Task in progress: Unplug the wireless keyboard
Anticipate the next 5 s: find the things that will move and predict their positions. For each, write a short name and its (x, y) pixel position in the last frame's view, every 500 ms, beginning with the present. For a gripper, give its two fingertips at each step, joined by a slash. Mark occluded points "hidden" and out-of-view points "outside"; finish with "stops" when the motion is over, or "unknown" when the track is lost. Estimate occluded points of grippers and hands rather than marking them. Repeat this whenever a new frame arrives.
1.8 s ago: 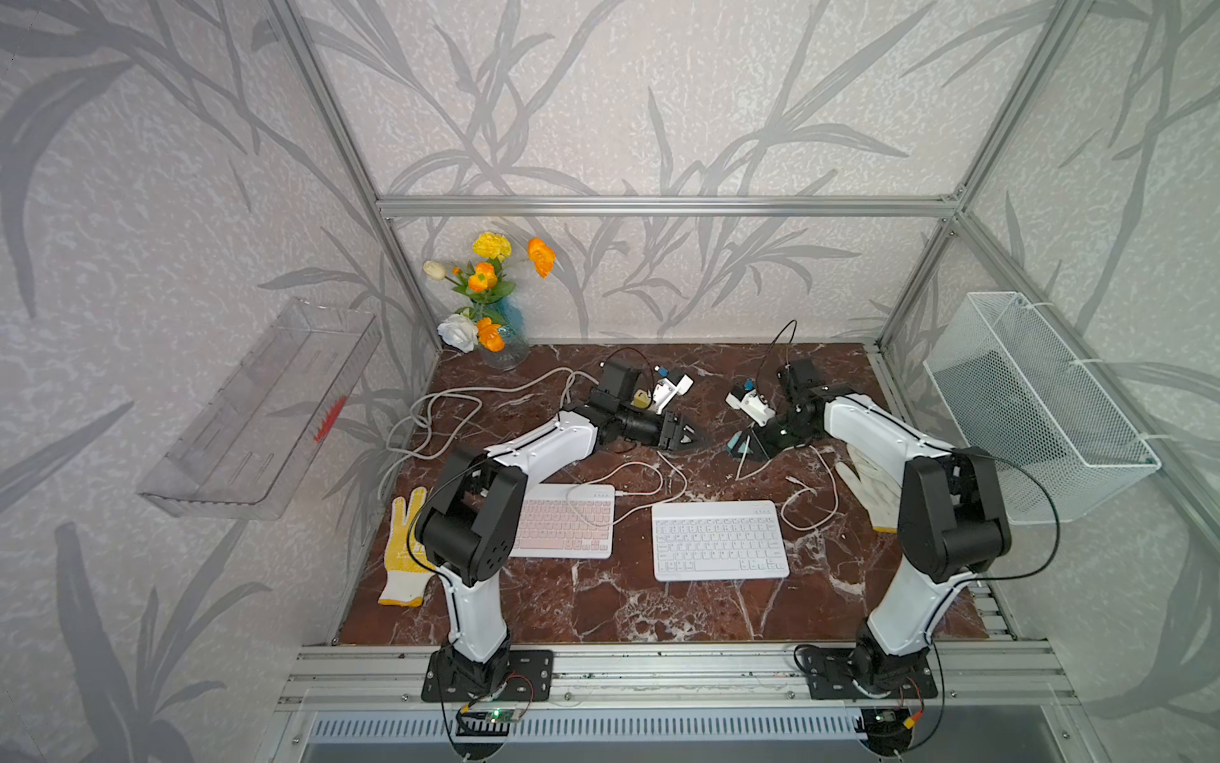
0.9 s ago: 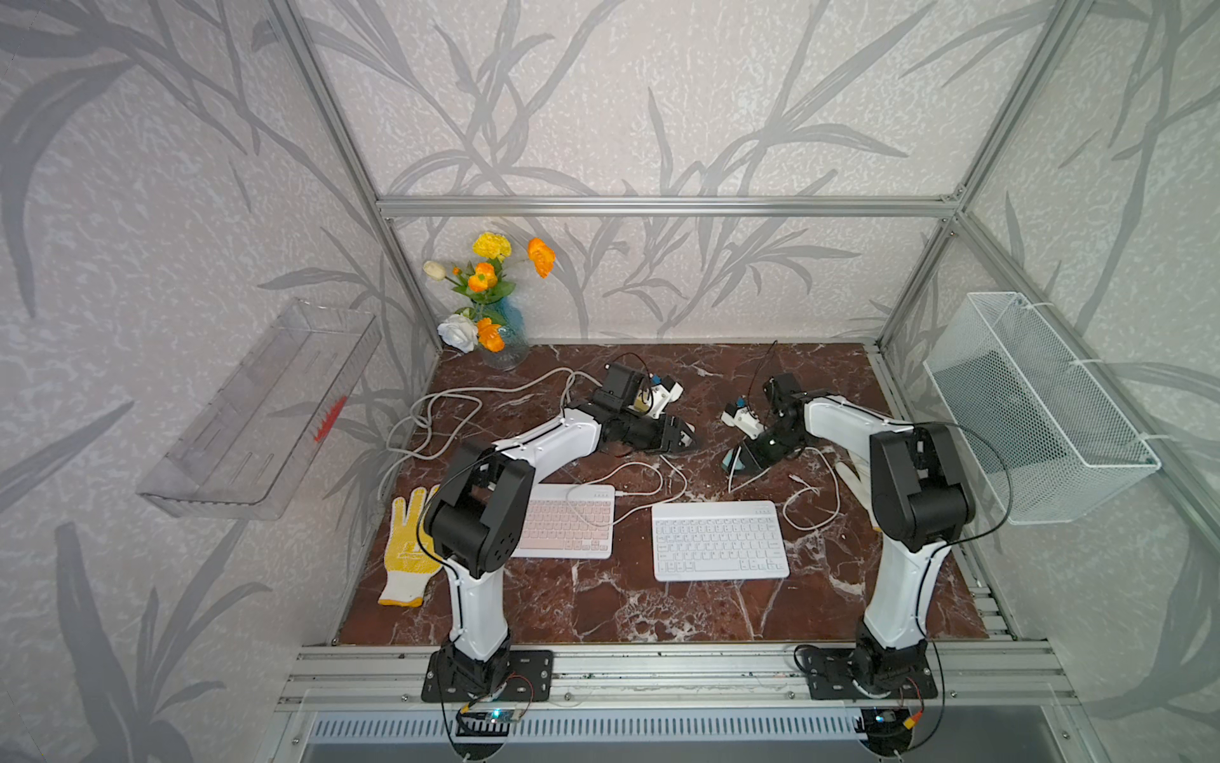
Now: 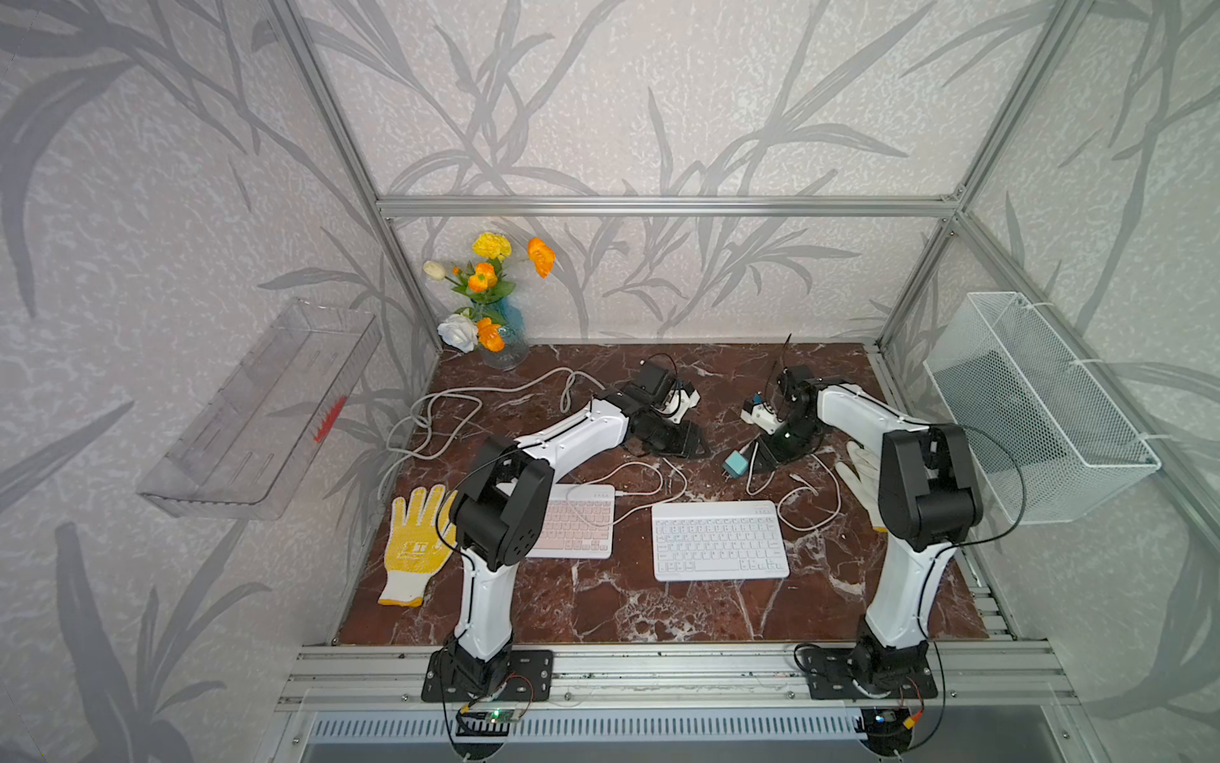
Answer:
robot's left gripper: (689, 452)/(708, 453) (685, 452)/(705, 454) (710, 459)/(733, 471) (705, 475)/(727, 492) (710, 473)/(729, 487) stops
robot's right gripper: (749, 472)/(769, 463) (753, 490)/(782, 467) (771, 477)/(805, 455) (783, 470)/(819, 450) (794, 424)/(837, 424) (759, 414)/(791, 435) (727, 440)/(741, 461) (727, 444)/(740, 463) (744, 453)/(759, 470) (733, 453)/(747, 470) (726, 441)/(736, 459)

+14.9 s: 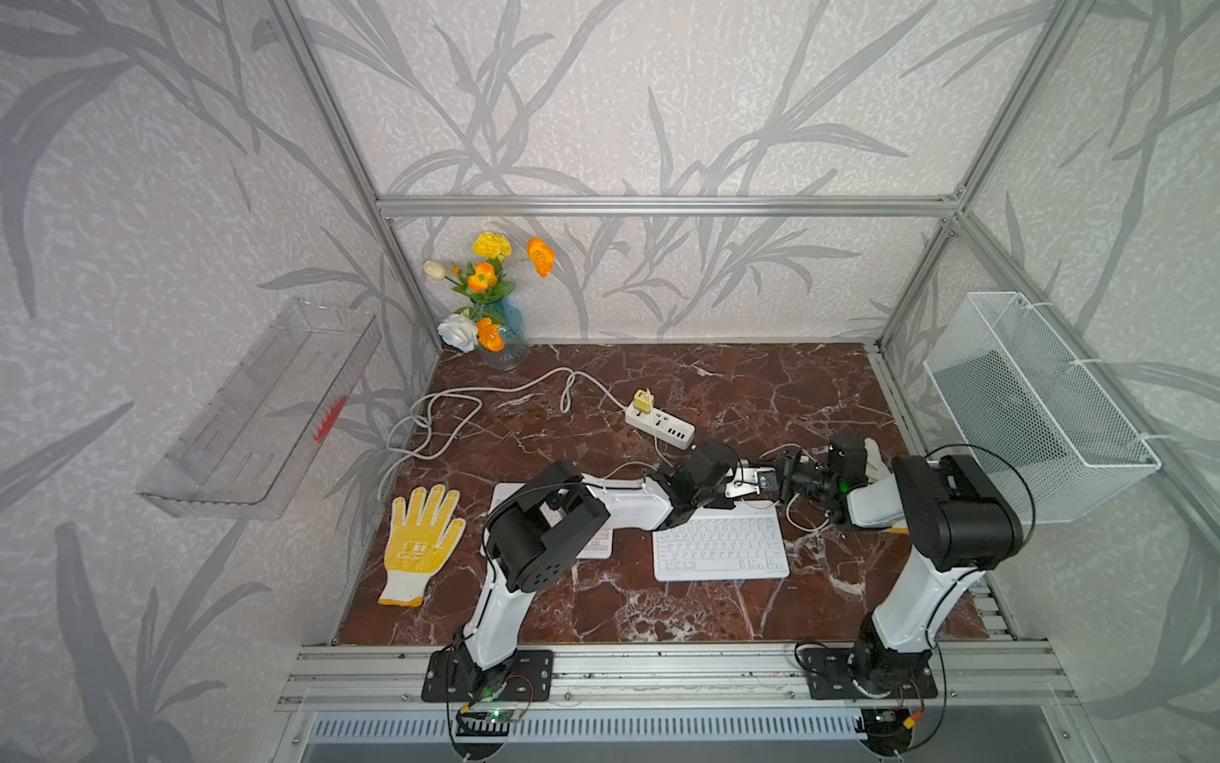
robot's left gripper: (735, 458)/(738, 476) (740, 458)/(743, 476) (734, 463)/(738, 481) (746, 451)/(751, 469) (723, 449)/(730, 467) (742, 437)/(751, 454) (739, 439)/(752, 458) (727, 431)/(749, 454) (724, 393)/(753, 414) (650, 403)/(689, 417) (568, 441)/(613, 439)
robot's right gripper: (747, 461)/(746, 464) (753, 458)/(753, 462) (746, 465)/(746, 469) (761, 452)/(762, 456) (785, 448)/(785, 452) (787, 428)/(788, 432) (777, 412)/(789, 433) (780, 407)/(792, 430) (784, 373)/(797, 394) (739, 383)/(777, 385) (701, 435)/(732, 432)

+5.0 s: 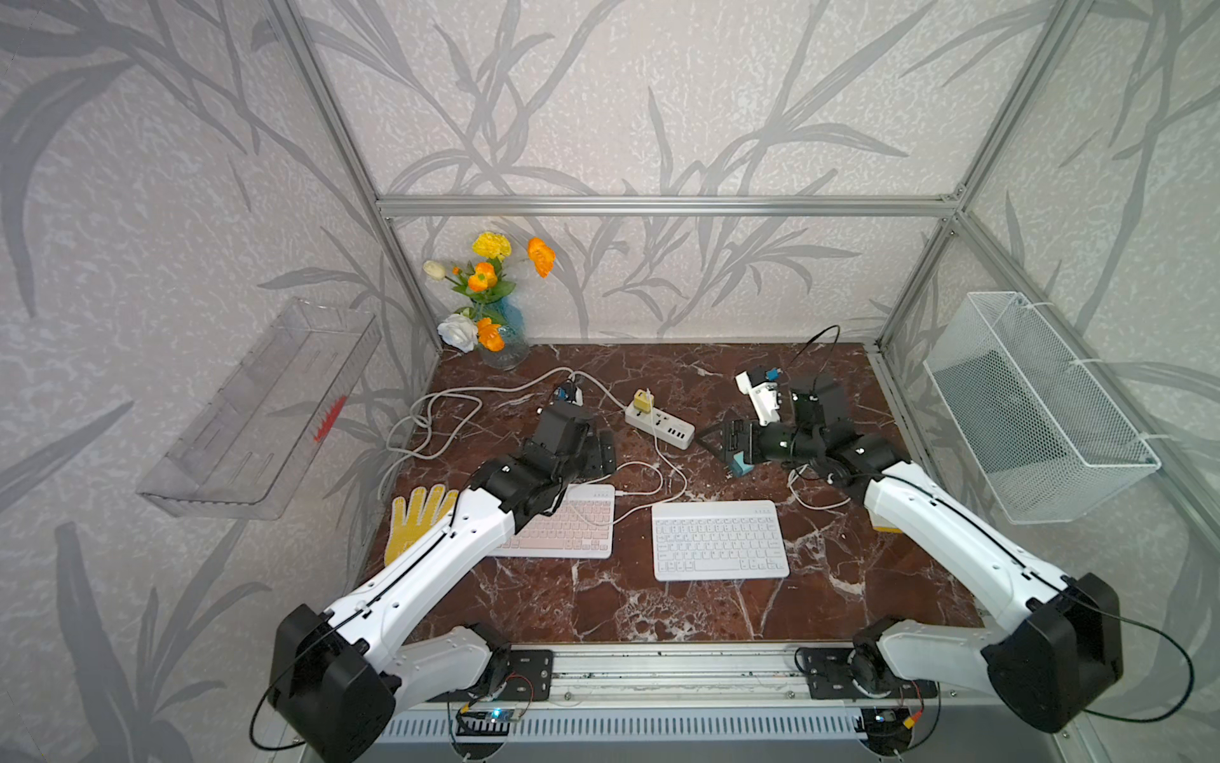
robot's left gripper: (565, 444)/(609, 441) (548, 495)/(575, 483) (587, 492)/(588, 491) (614, 442)/(614, 441) (609, 446)/(609, 446) (604, 455)/(610, 453) (581, 459)/(610, 447) (562, 478)/(592, 460) (550, 488)/(581, 466) (512, 519)/(555, 499) (525, 523)/(563, 505)
robot's right gripper: (698, 436)/(729, 434) (627, 491)/(655, 484) (616, 522)/(640, 511) (615, 518)/(638, 504) (618, 509)/(630, 488) (622, 508)/(627, 488) (613, 502)/(615, 497) (609, 510)/(610, 506) (610, 515)/(611, 511) (619, 502)/(620, 498) (621, 498)/(622, 494)

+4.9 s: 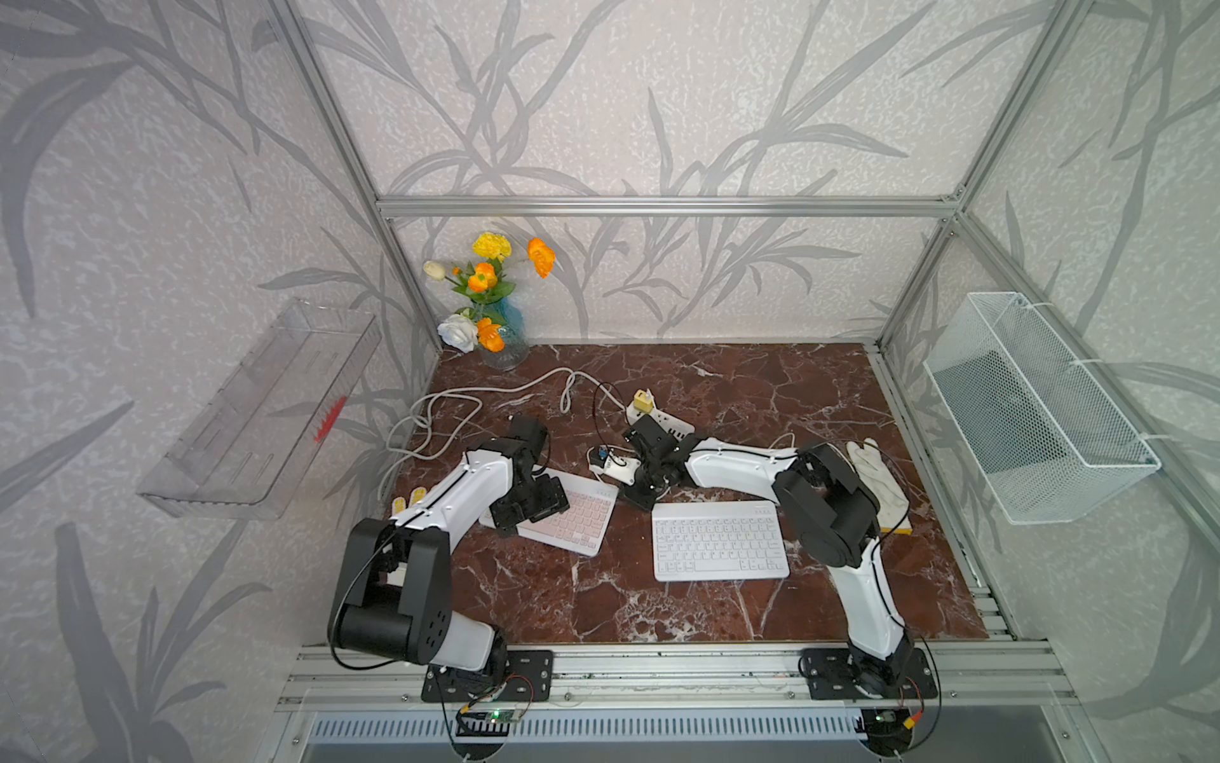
robot's right gripper: (621, 498)/(622, 494) (620, 498)/(622, 495) (625, 499)/(626, 496) (626, 504)/(628, 500) (625, 508)/(627, 505) (628, 513)/(630, 509) (629, 524)/(630, 523) (628, 542)/(636, 520) (627, 534)/(631, 525) (630, 529)/(632, 525) (627, 504)/(629, 501)

